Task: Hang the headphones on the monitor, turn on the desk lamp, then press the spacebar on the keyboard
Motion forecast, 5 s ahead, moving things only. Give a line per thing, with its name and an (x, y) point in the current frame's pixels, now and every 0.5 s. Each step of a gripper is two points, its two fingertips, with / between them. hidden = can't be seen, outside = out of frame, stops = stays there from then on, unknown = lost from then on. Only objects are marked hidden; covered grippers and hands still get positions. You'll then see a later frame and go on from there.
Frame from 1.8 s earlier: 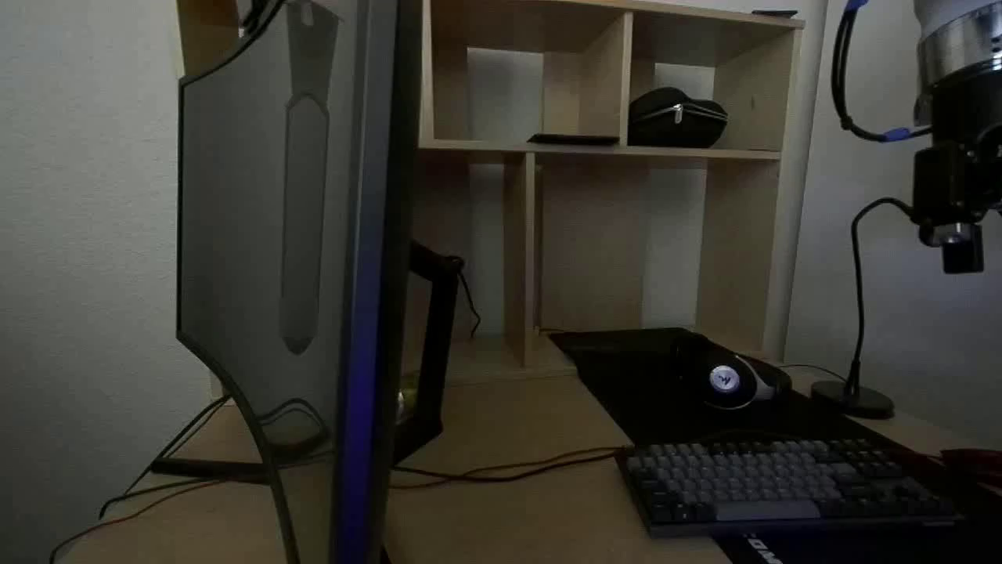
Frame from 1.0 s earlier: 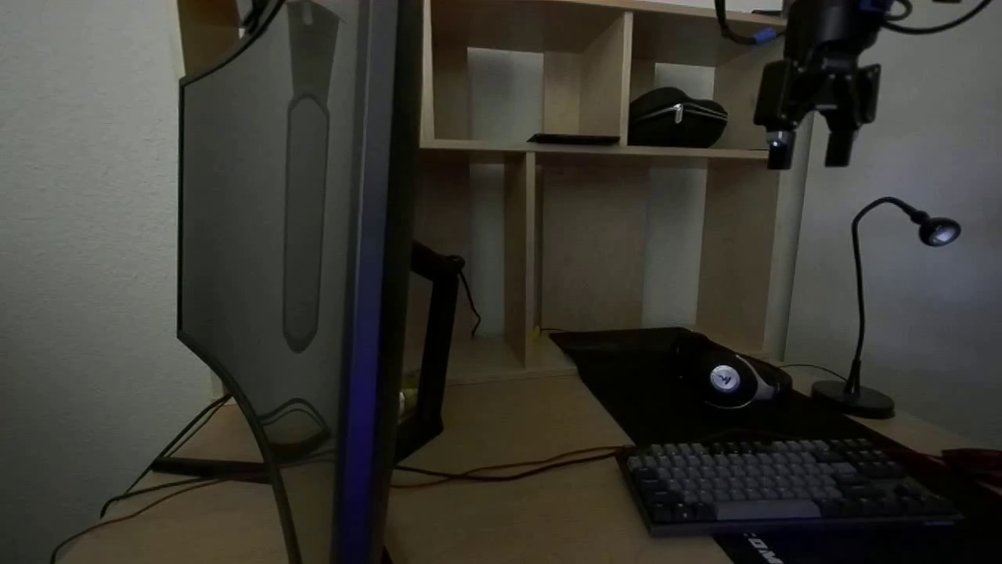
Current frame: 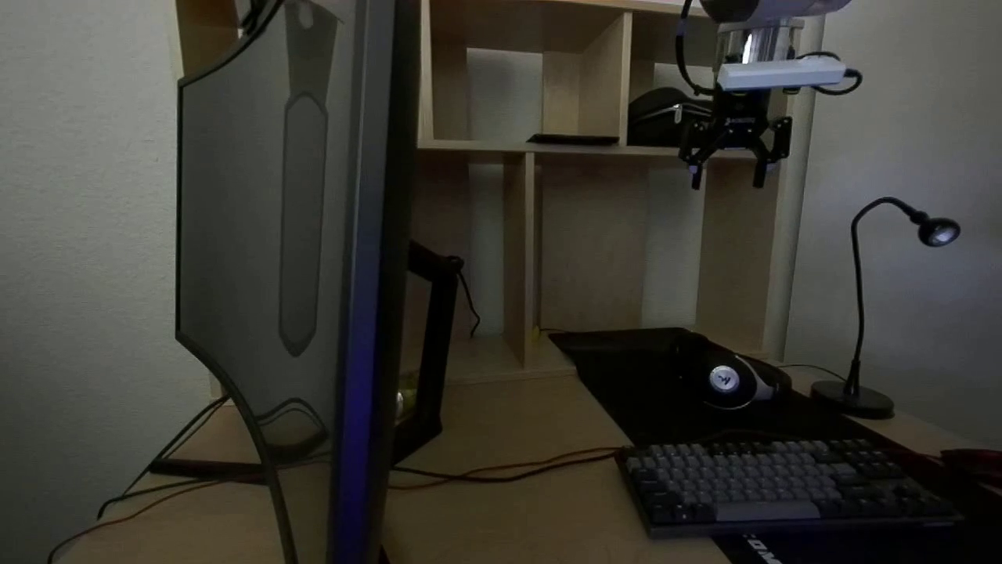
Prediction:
black and silver headphones: (728, 370) (728, 370) (728, 370) (728, 370) (728, 370) (728, 370) (727, 370) (721, 369) (706, 354) (683, 320) (662, 264)
gripper: (755, 186)/(699, 188) (774, 207)/(720, 219) (769, 265)/(721, 279) (773, 283)/(728, 298) (787, 334)/(742, 346) (787, 362)/(742, 371) (795, 380)/(747, 389) (785, 386)/(752, 389) (776, 387)/(764, 387) (736, 311)/(728, 311) (716, 249)/(709, 251)

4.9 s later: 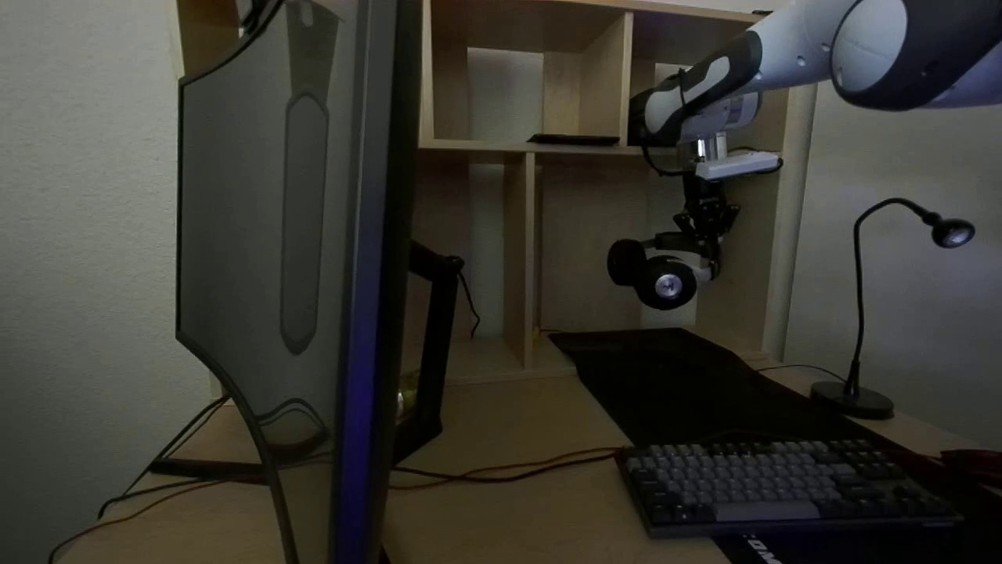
black and silver headphones: (662, 269) (662, 228) (626, 209) (573, 200) (519, 191) (485, 193) (455, 221) (440, 250) (418, 276) (438, 301) (451, 311)
gripper: (714, 255)/(708, 257) (709, 210)/(704, 212) (695, 165)/(690, 166) (665, 171)/(661, 171) (559, 182)/(553, 182) (537, 184)/(530, 185) (507, 197)/(500, 199) (504, 215)/(497, 217) (457, 247)/(450, 250) (476, 234)/(455, 244) (525, 231)/(482, 237)

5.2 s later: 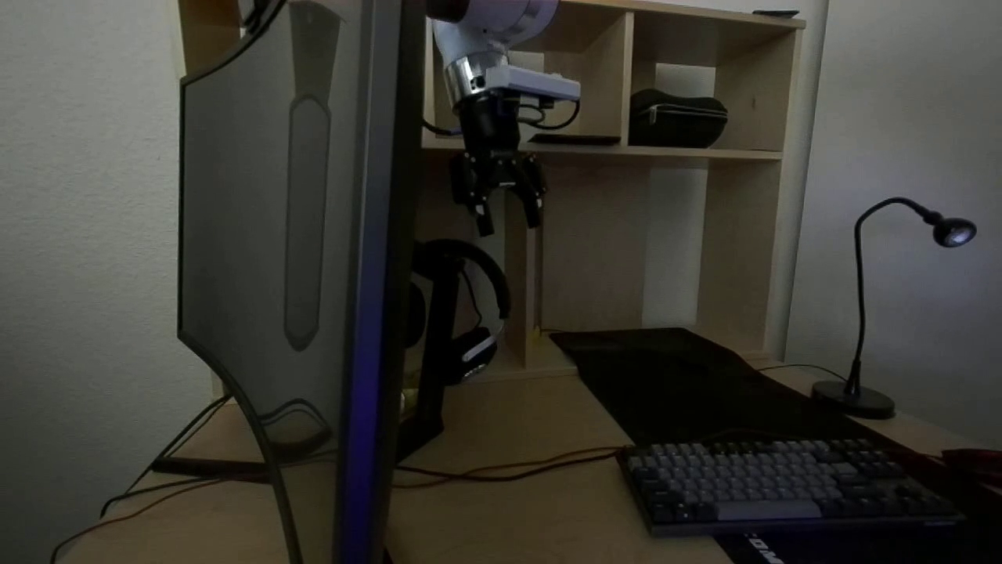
gripper: (533, 228)/(490, 236) (586, 179)/(543, 191) (647, 175)/(601, 179) (649, 205)/(606, 206) (746, 263)/(704, 266) (739, 267)/(701, 273) (712, 266)/(676, 278) (719, 288)/(688, 303) (718, 297)/(689, 313) (701, 328)/(683, 348) (703, 341)/(688, 362)

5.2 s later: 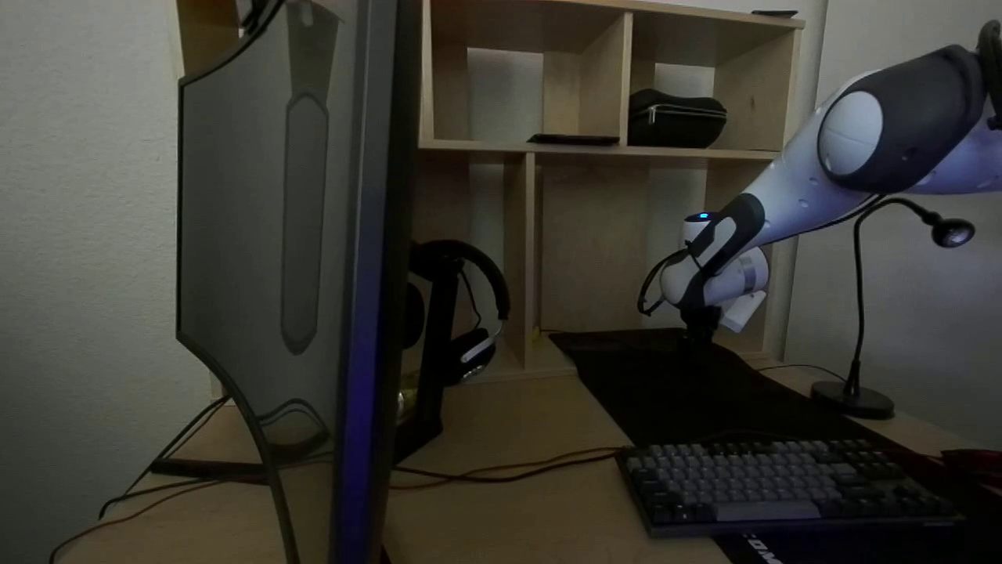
gripper: (704, 347)/(689, 369) (705, 350)/(689, 372) (704, 356)/(695, 369) (701, 363)/(698, 368) (696, 351)/(687, 360) (686, 288)/(666, 302) (699, 243)/(690, 256) (698, 203)/(693, 219) (709, 263)/(721, 279) (715, 302)/(756, 322) (726, 319)/(784, 346)

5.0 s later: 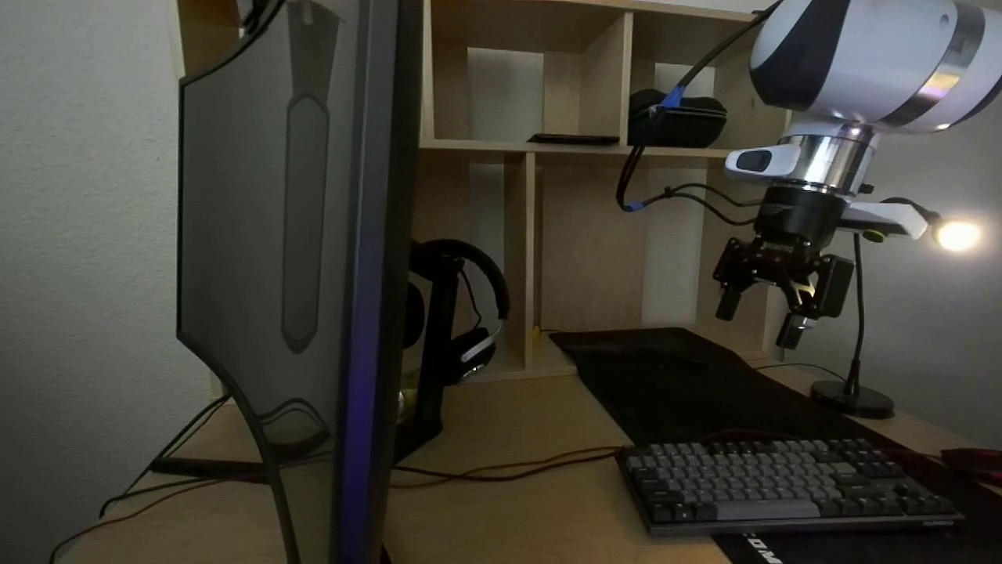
gripper: (726, 319)/(784, 346) (687, 364)/(765, 390) (702, 406)/(799, 431) (708, 407)/(791, 431) (712, 406)/(787, 429) (758, 417)/(821, 436) (769, 425)/(832, 441) (769, 428)/(828, 442) (769, 429)/(828, 444) (784, 481)/(830, 524) (782, 479)/(823, 518)

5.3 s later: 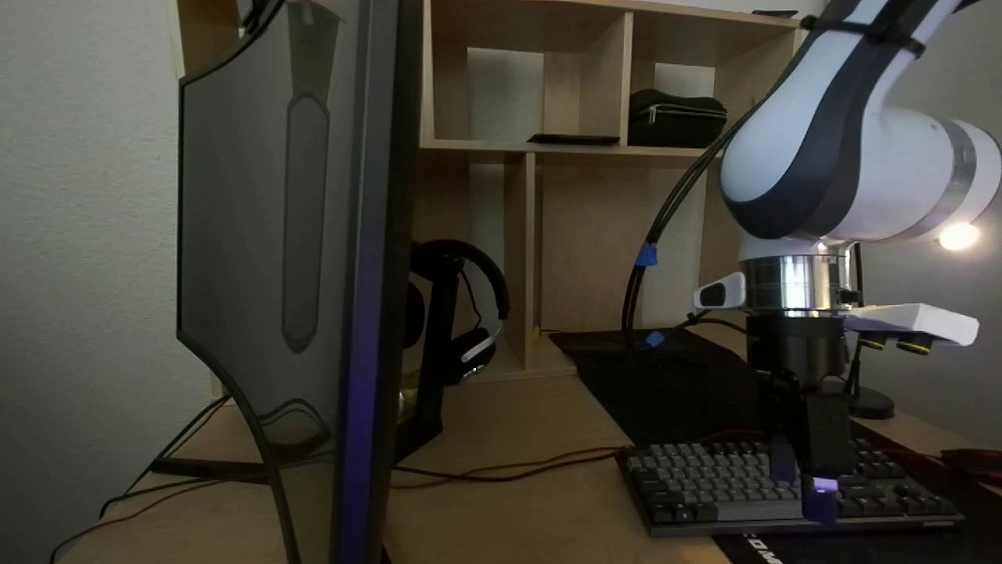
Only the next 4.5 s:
gripper: (780, 476)/(817, 515) (781, 476)/(814, 513) (780, 476)/(810, 513) (777, 475)/(806, 512) (768, 508)/(791, 555) (761, 500)/(784, 546) (765, 504)/(781, 548) (752, 489)/(766, 534) (744, 476)/(755, 521) (780, 456)/(796, 487)

